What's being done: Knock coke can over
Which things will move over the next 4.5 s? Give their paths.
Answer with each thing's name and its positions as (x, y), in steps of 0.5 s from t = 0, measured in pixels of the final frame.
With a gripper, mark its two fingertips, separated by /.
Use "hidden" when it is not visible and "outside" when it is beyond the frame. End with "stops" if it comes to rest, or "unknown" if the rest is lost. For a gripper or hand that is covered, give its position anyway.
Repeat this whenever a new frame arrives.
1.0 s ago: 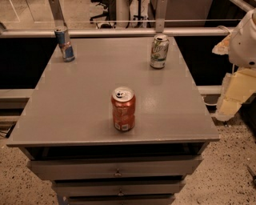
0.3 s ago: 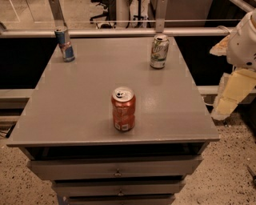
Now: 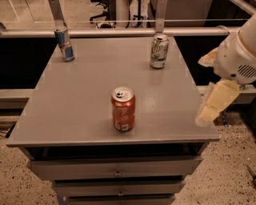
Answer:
red coke can: (124, 109) (124, 109) (124, 109) (124, 109) (122, 106) (118, 100) (112, 88) (110, 89) (108, 90) (112, 88)
robot gripper: (200, 123)/(200, 62) (164, 134)/(171, 76) (141, 139)/(152, 84) (123, 135)/(136, 82) (114, 123)/(129, 73) (102, 107)/(122, 61) (88, 92)/(111, 50) (99, 95)/(122, 53) (118, 100)/(137, 58) (140, 108)/(153, 63)

